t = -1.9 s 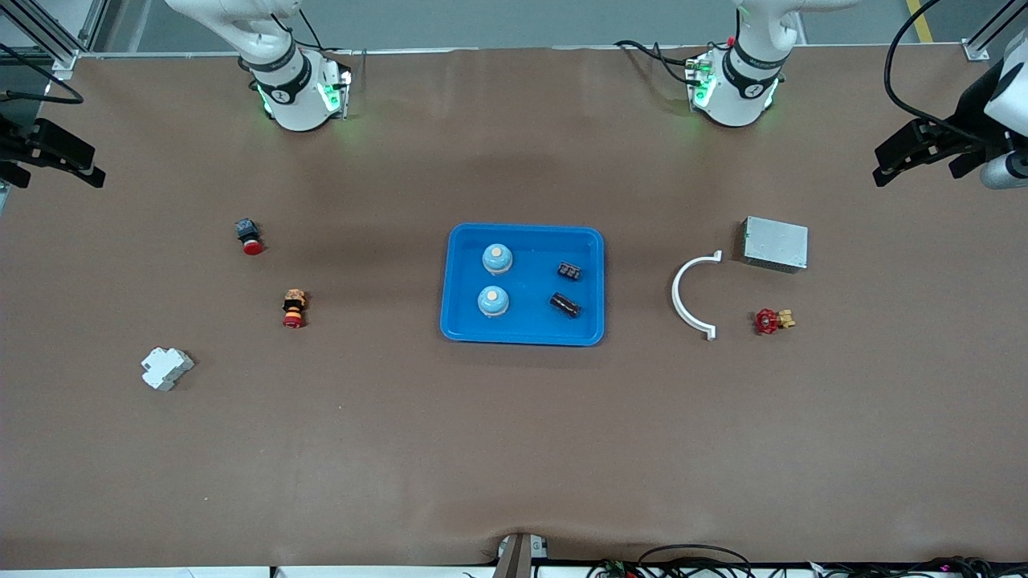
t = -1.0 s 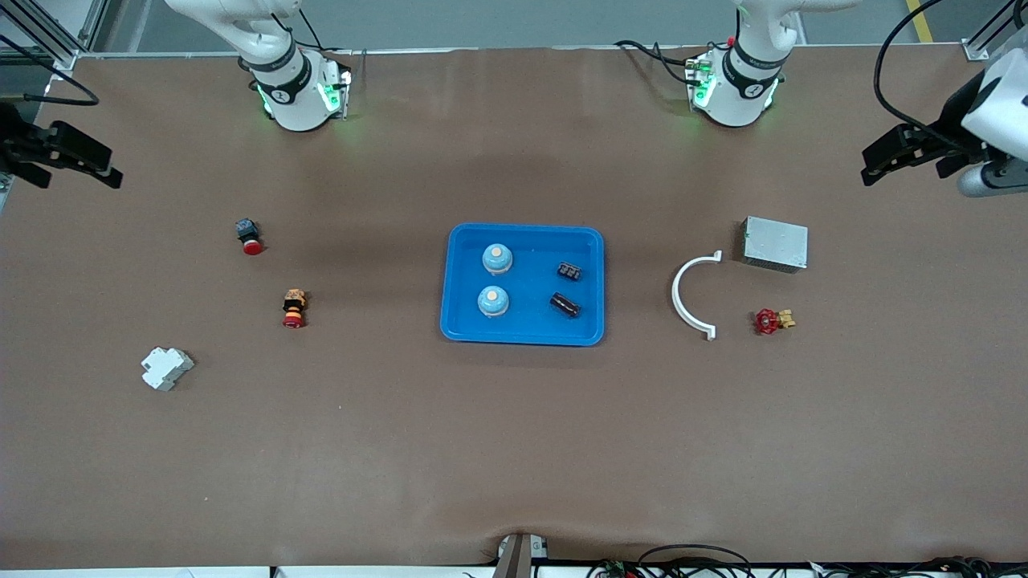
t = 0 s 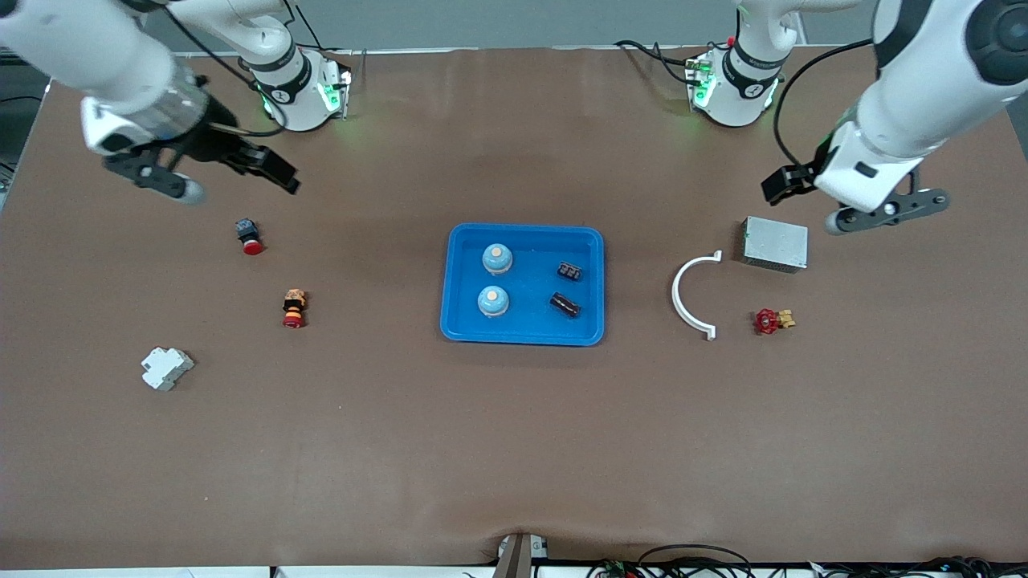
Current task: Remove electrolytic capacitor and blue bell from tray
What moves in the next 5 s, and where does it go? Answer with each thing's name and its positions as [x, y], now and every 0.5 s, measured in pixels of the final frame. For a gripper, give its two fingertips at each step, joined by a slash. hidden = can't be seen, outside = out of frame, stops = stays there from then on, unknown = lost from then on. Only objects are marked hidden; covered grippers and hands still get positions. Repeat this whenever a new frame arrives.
blue bell: [496, 258] [496, 258] [496, 258] [496, 258] [496, 258] [496, 258] [496, 258] [496, 258] [492, 258] [448, 263] [336, 290]
short black capacitor: [569, 271] [569, 271] [569, 271] [569, 271] [569, 271] [569, 271] [569, 271] [569, 274] [597, 284] [656, 290] [725, 296]
robot's left gripper: [771, 201]/[830, 187] [739, 209]/[794, 194] [650, 227]/[697, 211] [589, 244]/[627, 222] [572, 262]/[600, 235] [570, 279]/[586, 252] [565, 288]/[577, 265] [568, 288]/[575, 277] [601, 286]/[611, 275] [661, 298]/[673, 287] [735, 298]/[749, 288]
robot's right gripper: [251, 170]/[297, 188] [352, 181]/[393, 202] [422, 207]/[458, 230] [449, 225]/[482, 250] [467, 241]/[497, 266] [475, 245]/[504, 270] [482, 246]/[510, 272] [490, 247]/[510, 264] [489, 247]/[508, 264] [450, 238]/[473, 255] [330, 271]/[361, 283]

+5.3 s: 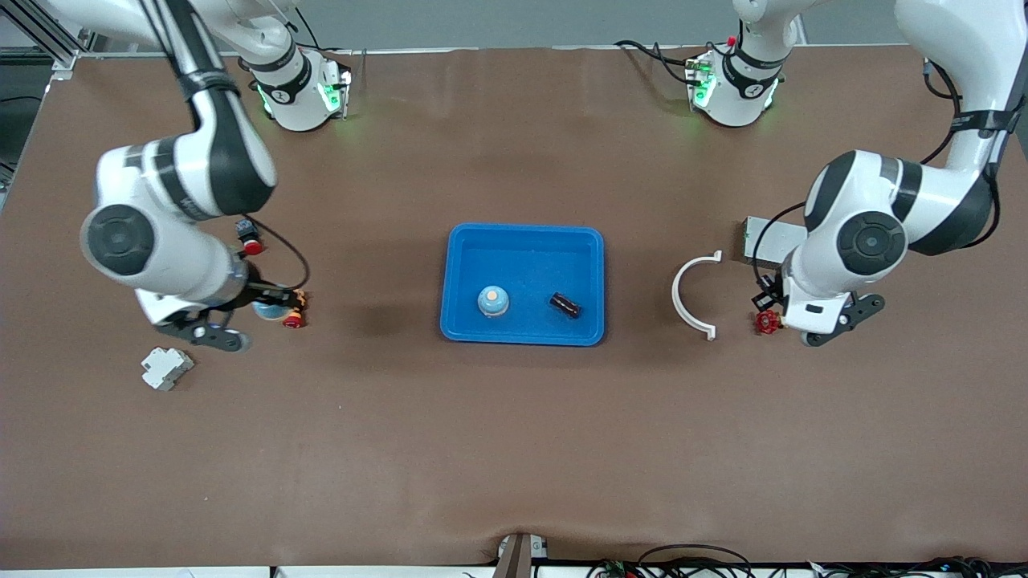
blue bell: [271, 305] [199, 324] [198, 331] [218, 323] [228, 328] [235, 333] [236, 334] [236, 334] [236, 334] hidden hidden
short black capacitor: [765, 299] [813, 300] [821, 311] [835, 315] [831, 329] [821, 341] hidden hidden [819, 342] stops
robot's left gripper: [766, 298]/[781, 289] [810, 300]/[826, 293] [816, 311]/[831, 305] [831, 315]/[846, 309] [826, 338]/[839, 333] [814, 351]/[829, 346] [790, 353]/[826, 335] [738, 350]/[767, 322] [657, 326]/[676, 307] [609, 313]/[627, 294] [564, 314]/[579, 295]
robot's right gripper: [259, 292]/[291, 301] [181, 316]/[214, 321] [181, 324]/[210, 329] [202, 316]/[229, 321] [214, 322]/[240, 327] [221, 327]/[246, 332] [221, 328]/[246, 333] [213, 328]/[250, 335] [208, 329]/[248, 334] [244, 314]/[290, 328] [327, 298]/[366, 321]

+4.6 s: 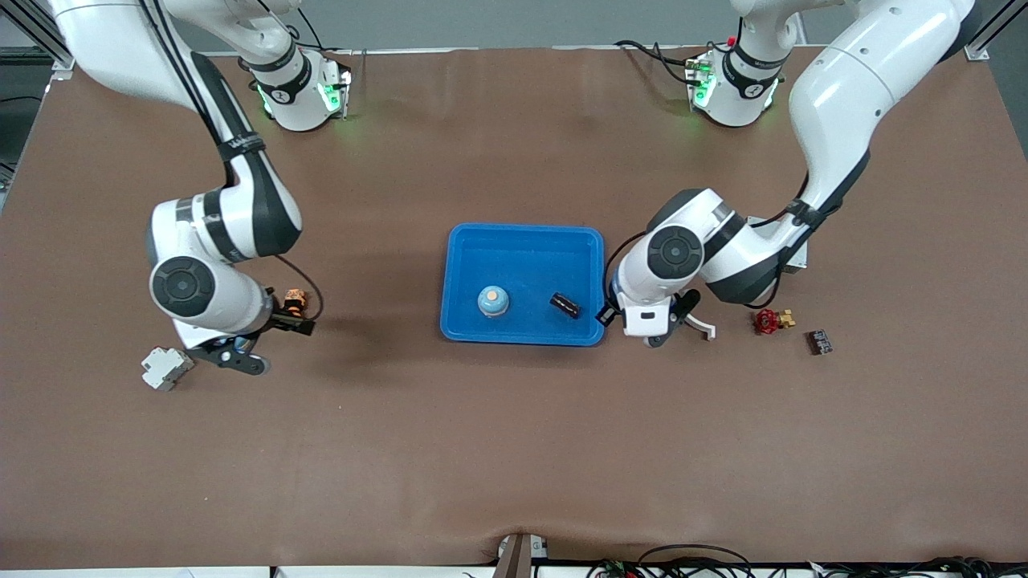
blue bell: [493, 300] [493, 300] [493, 300] [493, 300] [493, 300] [493, 300] [493, 300] [493, 300] [462, 302] [408, 304] [353, 307]
long dark brown capacitor: [565, 305] [565, 305] [565, 305] [565, 305] [585, 313] [654, 305] [705, 298] [730, 294] [741, 293] stops
robot's left gripper: [603, 314]/[620, 295] [561, 313]/[575, 294] [556, 310]/[566, 297] [559, 310]/[565, 300] [585, 316]/[592, 305] [646, 308]/[654, 297] [720, 281]/[731, 271] [732, 280]/[742, 271] [738, 296]/[747, 288] [732, 302]/[748, 288] [724, 317]/[756, 291]
robot's right gripper: [260, 311]/[305, 326] [343, 296]/[381, 319] [429, 276]/[464, 301] [475, 273]/[506, 299] [476, 283]/[507, 309] [475, 288]/[505, 313] [476, 289]/[505, 313] [483, 293]/[502, 311] [477, 288]/[497, 306] [431, 277]/[455, 295] [329, 307]/[359, 320]

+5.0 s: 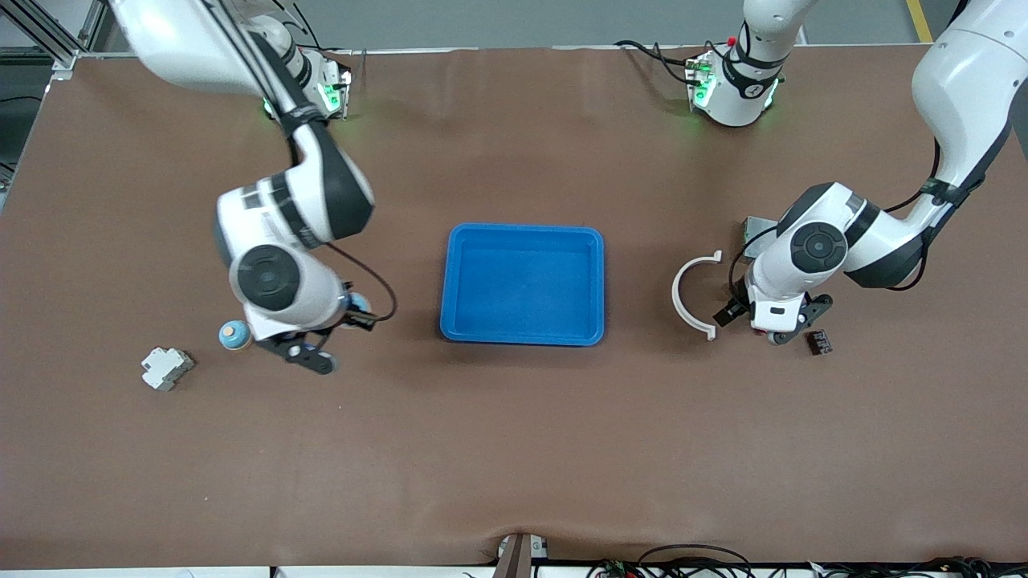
blue bell: [353, 307] [269, 338] [219, 362] [212, 374] [206, 387] [211, 393] stops
robot's left gripper: [724, 317]/[756, 291] [739, 320]/[778, 294] [800, 324]/[852, 303] [844, 329]/[899, 309] [845, 328]/[901, 309] [847, 315]/[906, 295] [853, 304]/[914, 284] [853, 298]/[915, 279] [836, 288]/[896, 271] [829, 279]/[890, 262] [842, 257]/[907, 244]
robot's right gripper: [329, 307]/[359, 320] [240, 336]/[271, 343] [181, 370]/[213, 373] [179, 383]/[208, 386] [185, 388]/[213, 391] [191, 393]/[218, 397] [194, 396]/[221, 400] [196, 397]/[222, 401] [192, 399]/[226, 405] [190, 399]/[229, 406] [162, 396]/[210, 396]

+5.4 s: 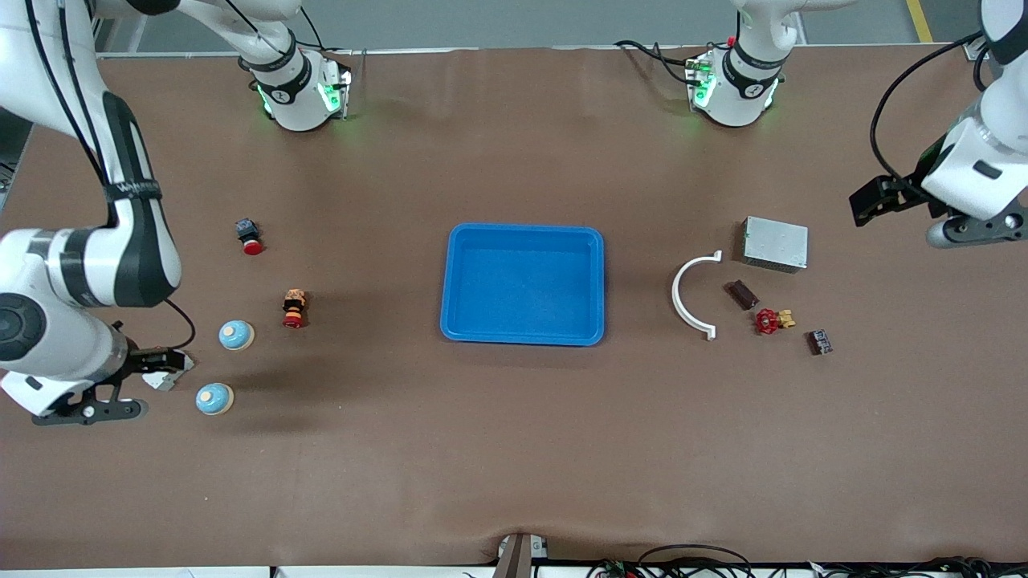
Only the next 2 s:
robot's left gripper: [858, 221]/[926, 213] [851, 193]/[918, 186] [851, 188]/[917, 182] [848, 183]/[915, 178] [851, 177]/[918, 172]
robot's right gripper: [112, 371]/[171, 368] [88, 306]/[151, 306] [50, 261]/[117, 262] [31, 237]/[100, 239] [39, 220]/[106, 222]

